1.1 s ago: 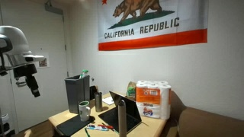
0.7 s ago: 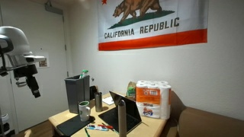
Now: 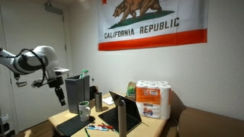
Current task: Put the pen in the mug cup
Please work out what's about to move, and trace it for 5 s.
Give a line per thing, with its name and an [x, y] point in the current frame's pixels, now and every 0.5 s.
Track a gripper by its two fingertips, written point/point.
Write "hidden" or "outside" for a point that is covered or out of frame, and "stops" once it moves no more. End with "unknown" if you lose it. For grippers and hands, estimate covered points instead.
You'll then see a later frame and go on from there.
blue and white pen: [98, 128] [98, 128] [98, 128] [98, 128] [98, 128] [98, 128] [98, 127] [98, 123] [96, 114] [89, 105] [82, 96]
gripper: [64, 104]/[61, 101] [74, 114]/[75, 109] [76, 119]/[78, 113] [85, 125]/[87, 118] [92, 128]/[93, 120] [92, 132]/[94, 126] [93, 130]/[93, 128] [94, 128]/[94, 127] [93, 115]/[93, 114] [85, 102]/[85, 102] [76, 95]/[77, 94]

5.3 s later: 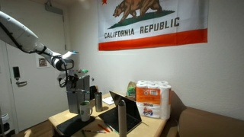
blue and white pen: [78, 92] [76, 93] [73, 94] [71, 96] [74, 98] [77, 100] [79, 102] [82, 104] hidden hidden hidden
gripper: [74, 93]/[74, 92] [72, 92]/[72, 92] [69, 93]/[69, 92] [68, 96]/[69, 95] [70, 100]/[70, 99] [74, 102]/[75, 101] [77, 101]/[78, 100] [77, 102]/[79, 99] [76, 104]/[80, 96] [76, 103]/[78, 96] [75, 98]/[75, 93]

